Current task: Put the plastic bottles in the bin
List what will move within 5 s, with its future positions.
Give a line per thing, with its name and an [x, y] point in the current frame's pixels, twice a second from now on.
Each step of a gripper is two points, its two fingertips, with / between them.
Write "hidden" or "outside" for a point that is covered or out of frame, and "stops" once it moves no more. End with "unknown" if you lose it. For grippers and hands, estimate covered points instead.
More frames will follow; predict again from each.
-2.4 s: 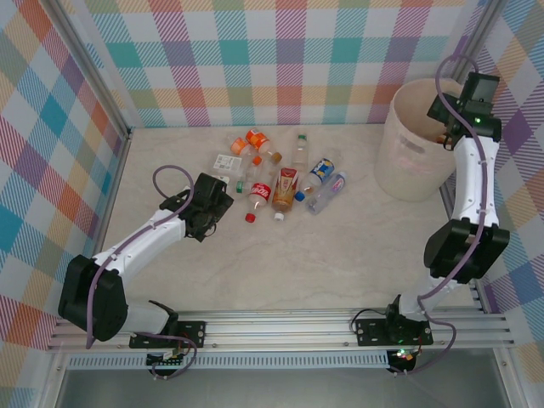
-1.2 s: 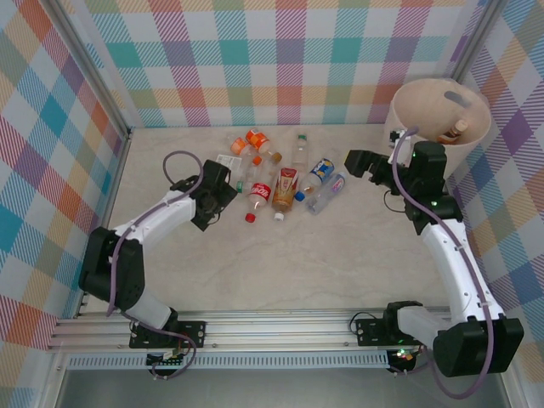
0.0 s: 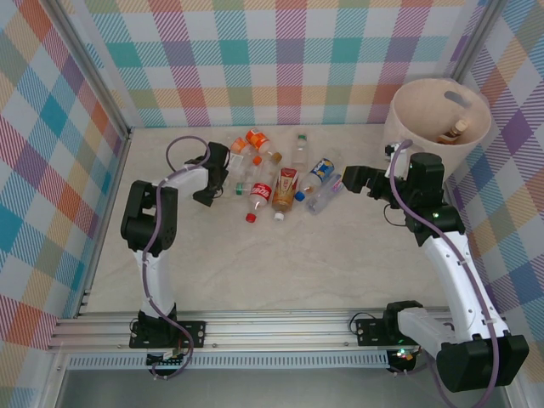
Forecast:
clear bottle with green and white label: [228, 185] [222, 184] [217, 183] [246, 186] [276, 187] [285, 188] [295, 183] [305, 179] [314, 175] hidden hidden
robot's left gripper: [205, 197]/[215, 178] [197, 196]/[208, 181] [193, 178]/[207, 164] [227, 172]/[244, 161] [261, 163]/[279, 157] [271, 164]/[288, 159] [272, 162]/[288, 157] [268, 163]/[295, 155] [233, 163]/[261, 149] [201, 187]/[230, 172] [195, 194]/[224, 178]
robot's right gripper: [344, 171]/[368, 174] [343, 171]/[367, 174] [342, 167]/[364, 171] [329, 173]/[347, 180] [294, 193]/[307, 193] [272, 188]/[284, 185] [275, 184]/[283, 182] [281, 187]/[293, 185] [322, 165]/[337, 166] [378, 109]/[396, 112] [432, 88]/[450, 95]

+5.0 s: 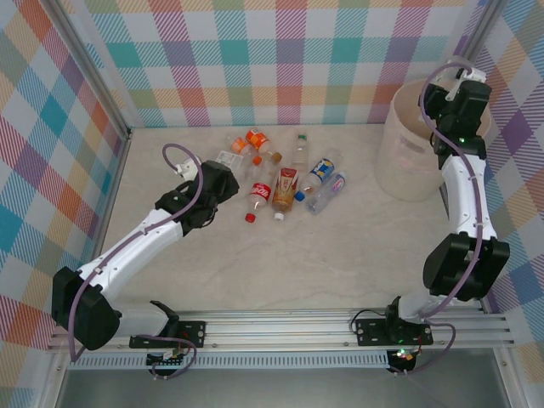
cola bottle with red label: [261, 189] [261, 189] [261, 189] [261, 189] [261, 189] [262, 189] [264, 189] [265, 184] [283, 170] [299, 166] [308, 168]
robot's left gripper: [195, 194]/[224, 178] [198, 196]/[227, 180] [204, 199]/[233, 184] [218, 202]/[247, 192] [235, 194]/[263, 194] [248, 188]/[270, 192] [251, 195]/[267, 198] [252, 188]/[267, 191] [278, 174]/[291, 172] [305, 180]/[316, 178] [312, 183]/[321, 182]
robot's right gripper: [431, 88]/[449, 95] [454, 98]/[473, 103] [455, 100]/[484, 106] [444, 92]/[481, 101] [412, 110]/[441, 120] [379, 140]/[402, 150] [369, 148]/[392, 157] [360, 152]/[379, 164] [329, 159]/[344, 171] [309, 148]/[321, 159] [311, 144]/[319, 153]

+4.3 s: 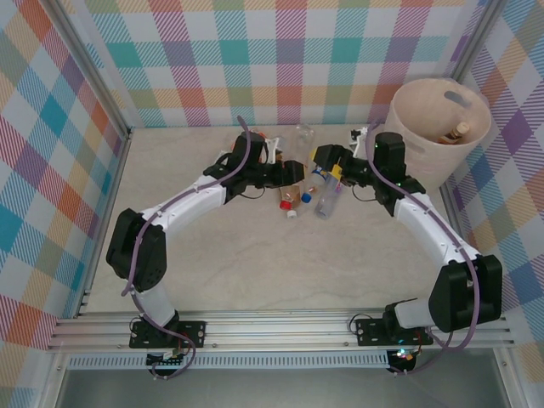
cola bottle with red label: [296, 165] [304, 167] [313, 169] [321, 172] [355, 159] [406, 118] [447, 90] [427, 123] [413, 133] stops
robot's left gripper: [294, 177]/[306, 174] [312, 182]/[321, 181] [311, 184]/[321, 183] [303, 184]/[322, 184] [269, 163]/[295, 161] [257, 169]/[285, 165] [254, 173]/[282, 167] [254, 174]/[281, 168] [251, 177]/[279, 171] [249, 180]/[277, 172] [242, 187]/[269, 175]
robot's right gripper: [311, 155]/[325, 166] [309, 143]/[320, 155] [312, 146]/[318, 153] [321, 145]/[328, 152] [356, 136]/[365, 141] [415, 87]/[429, 92] [462, 55]/[480, 60] [430, 92]/[451, 96] [405, 102]/[433, 104] [396, 101]/[431, 103] [362, 110]/[390, 109]

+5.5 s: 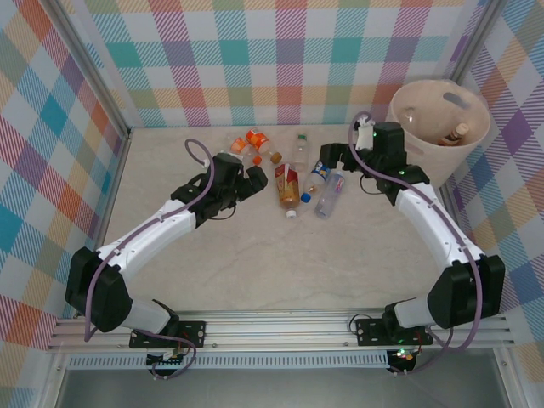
bluish water bottle with purple label: [331, 195] [333, 195] [335, 195] [337, 190] [340, 172] [363, 138] [397, 102] [446, 101] [441, 118] [436, 129] [434, 137]
robot's left gripper: [233, 192]/[259, 177] [233, 196]/[258, 180] [234, 200]/[259, 184] [239, 202]/[264, 187] [247, 204]/[272, 190] [255, 206]/[282, 195] [252, 209]/[279, 198] [255, 211]/[282, 201] [257, 216]/[283, 206] [263, 213]/[290, 204] [267, 209]/[294, 202]
robot's right gripper: [324, 150]/[351, 150] [325, 180]/[347, 188] [327, 194]/[346, 201] [330, 197]/[342, 201] [332, 173]/[343, 175] [338, 143]/[349, 144] [384, 109]/[395, 112] [436, 100]/[447, 107] [441, 103]/[461, 115] [436, 103]/[463, 121] [401, 106]/[422, 123]

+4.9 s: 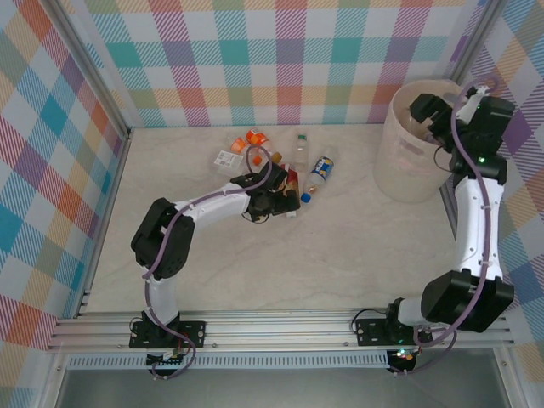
amber tea bottle with white cap: [288, 189] [289, 189] [288, 190] [286, 188] [290, 181] [306, 180] [316, 181] [318, 181] [328, 171] [370, 140] [426, 109]
robot's left gripper: [266, 213]/[293, 206] [277, 199]/[301, 195] [279, 203]/[298, 200] [276, 203]/[292, 202] [275, 195]/[292, 195] [294, 193]/[311, 199] [300, 195]/[317, 202] [300, 194]/[317, 201] [297, 189]/[325, 200] [276, 182]/[308, 188] [272, 185]/[305, 189]
robot's right gripper: [416, 101]/[438, 119] [365, 129]/[384, 145] [353, 136]/[372, 151] [339, 146]/[359, 158] [325, 152]/[345, 164] [307, 162]/[326, 171] [307, 160]/[325, 170] [308, 162]/[322, 169] [317, 153]/[331, 158] [366, 122]/[385, 125] [435, 78]/[460, 85]

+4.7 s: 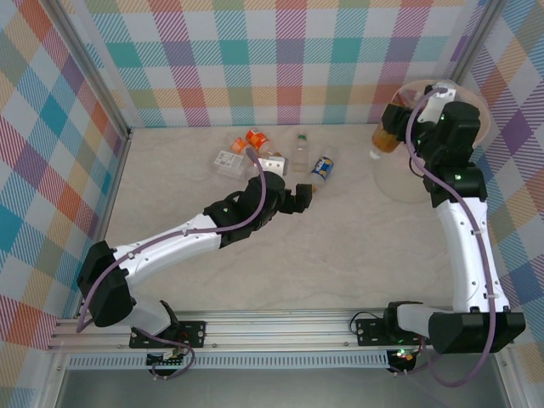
amber tea bottle with white cap: [394, 123] [446, 99] [453, 118] [447, 131] [443, 139] stops
square clear bottle with white label: [234, 165] [234, 165] [234, 165] [234, 165] [234, 165] hidden hidden hidden [238, 166] [235, 173] [227, 187]
robot's left gripper: [272, 181]/[305, 186] [271, 185]/[303, 189] [269, 189]/[301, 193] [266, 190]/[298, 193] [258, 192]/[290, 192] [245, 193]/[276, 187] [229, 188]/[258, 176] [233, 169]/[259, 158] [241, 159]/[266, 148] [229, 180]/[255, 170] [213, 206]/[240, 196]
robot's right gripper: [391, 106]/[413, 109] [449, 79]/[473, 89] [461, 99]/[484, 108] [454, 96]/[490, 110] [447, 100]/[483, 113] [434, 94]/[468, 108] [378, 112]/[406, 119] [340, 143]/[363, 143] [343, 147]/[366, 147] [342, 148]/[365, 148] [339, 151]/[361, 154]

